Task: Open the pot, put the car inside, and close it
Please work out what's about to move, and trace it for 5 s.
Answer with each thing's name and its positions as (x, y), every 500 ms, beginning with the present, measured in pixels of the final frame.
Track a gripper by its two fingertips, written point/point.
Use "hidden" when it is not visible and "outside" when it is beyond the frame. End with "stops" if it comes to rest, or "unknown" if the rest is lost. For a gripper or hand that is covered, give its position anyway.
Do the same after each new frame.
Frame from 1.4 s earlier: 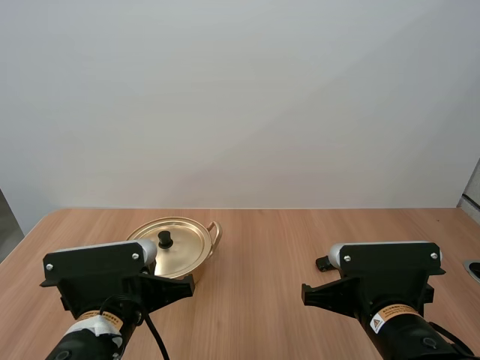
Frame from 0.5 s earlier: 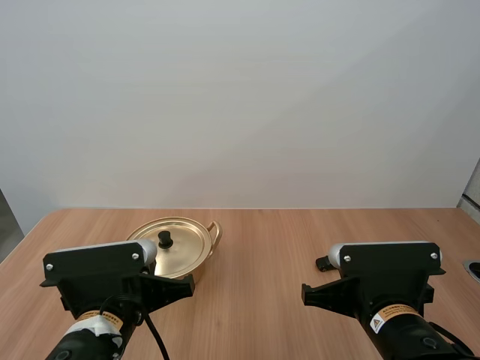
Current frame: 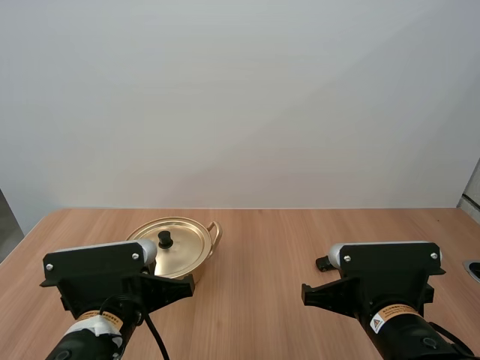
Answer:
robot's left gripper: (153, 259)/(153, 259) (153, 259)/(153, 259) (153, 259)/(153, 259) (153, 259)/(153, 259) (153, 259)/(153, 259) (153, 259)/(153, 259) (153, 259)/(153, 259) (153, 259)/(153, 259) (153, 259)/(153, 259) (149, 241)/(149, 241) (96, 137)/(96, 137)
robot's right gripper: (344, 266)/(344, 266) (344, 266)/(344, 266) (344, 266)/(344, 266) (344, 266)/(344, 266) (344, 266)/(344, 266) (344, 266)/(344, 266) (344, 266)/(344, 266) (344, 266)/(344, 266) (344, 266)/(344, 266) (345, 260)/(345, 260) (357, 174)/(357, 174)

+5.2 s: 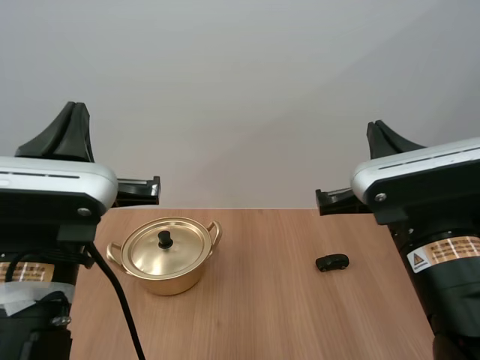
gold pot lid with black knob: (167, 247) (167, 247) (167, 247) (167, 247) (167, 247) (167, 247) (167, 247) (166, 247) (166, 247) (165, 247) (171, 179)
robot's left gripper: (81, 109)/(81, 109) (99, 50)/(99, 50) (131, 44)/(131, 44) (162, 80)/(162, 80) (169, 138)/(169, 138) (161, 228)/(169, 231) (152, 217)/(181, 229) (152, 227)/(180, 238) (157, 227)/(179, 236) (164, 229)/(176, 234) (169, 183)/(182, 186)
robot's right gripper: (376, 126)/(376, 126) (377, 165)/(377, 165) (376, 190)/(376, 190) stops

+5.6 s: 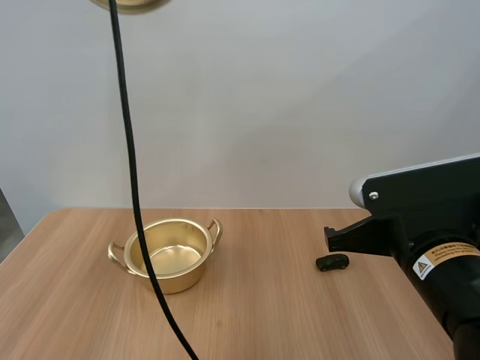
robot's right gripper: (375, 192)/(375, 192) (375, 194)/(375, 194) (368, 185)/(368, 185) (359, 184)/(359, 184) (348, 218)/(348, 218) (350, 220)/(350, 219) (352, 250)/(356, 222) (335, 266)/(327, 237) (334, 273)/(323, 246) (332, 272)/(320, 246) (348, 264)/(337, 240)

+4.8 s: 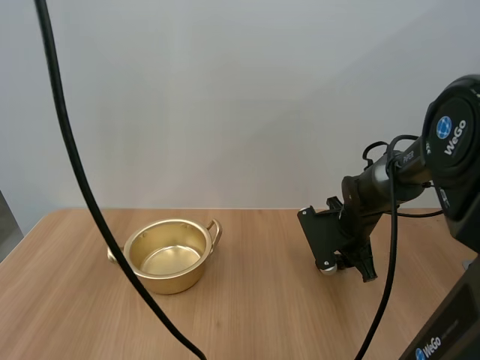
black toy car: (332, 263) (332, 263) (332, 263) hidden hidden hidden hidden (167, 217) (161, 237) (166, 241) (166, 244)
robot's right gripper: (343, 267)/(331, 242) (346, 273)/(336, 249) (339, 268)/(333, 252) (337, 245)/(332, 229) (319, 220)/(318, 203) (267, 199)/(271, 182) (186, 197)/(197, 183) (175, 226)/(184, 212) (170, 238)/(179, 225) (174, 255)/(180, 240) (177, 259)/(183, 244)

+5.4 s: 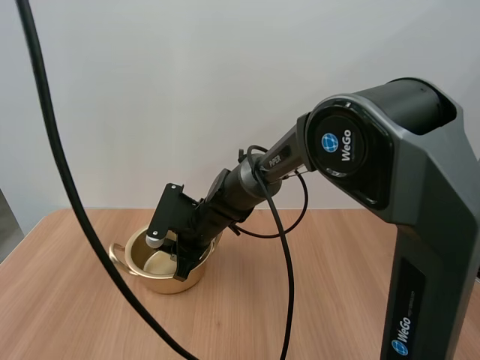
gold pot lid with black knob: hidden hidden hidden hidden hidden hidden (110, 11) (133, 61) (154, 123) (159, 169) (162, 200)
black toy car: (167, 247) (165, 250) (164, 254) stops
robot's left gripper: outside outside outside outside outside outside outside (123, 45)/(142, 52) (150, 103)/(166, 108) (155, 143)/(170, 147) (158, 181)/(172, 185)
robot's right gripper: (177, 260)/(182, 245) (177, 258)/(183, 243) (177, 257)/(184, 238) (171, 181)/(171, 181) (256, 94)/(256, 94) (354, 82)/(354, 82) (362, 84)/(362, 84) (367, 74)/(367, 74) stops

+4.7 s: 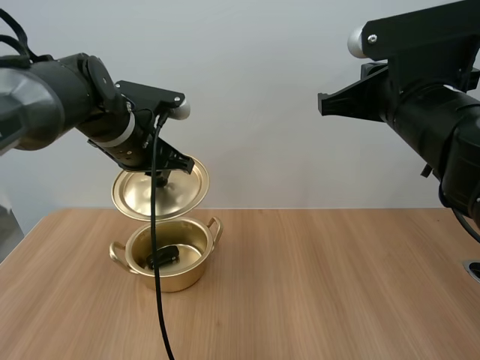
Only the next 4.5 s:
gold pot lid with black knob: (161, 187) (163, 209) (166, 230) (167, 236) (167, 239) (167, 242) stops
robot's left gripper: (157, 163)/(171, 167) (160, 194)/(173, 198) (164, 210)/(176, 214) (165, 219)/(177, 223) (165, 219)/(177, 223) (166, 225)/(178, 229) (166, 229)/(178, 233) (160, 230)/(184, 239) (138, 131)/(177, 135) (98, 125)/(150, 135)
robot's right gripper: (367, 75)/(367, 75) (367, 75)/(367, 75) (366, 75)/(366, 75) (366, 76)/(366, 76) (366, 76)/(366, 76) (359, 77)/(359, 77) (359, 77)/(359, 77) (359, 78)/(359, 78) (358, 117)/(358, 117) (358, 174)/(358, 174)

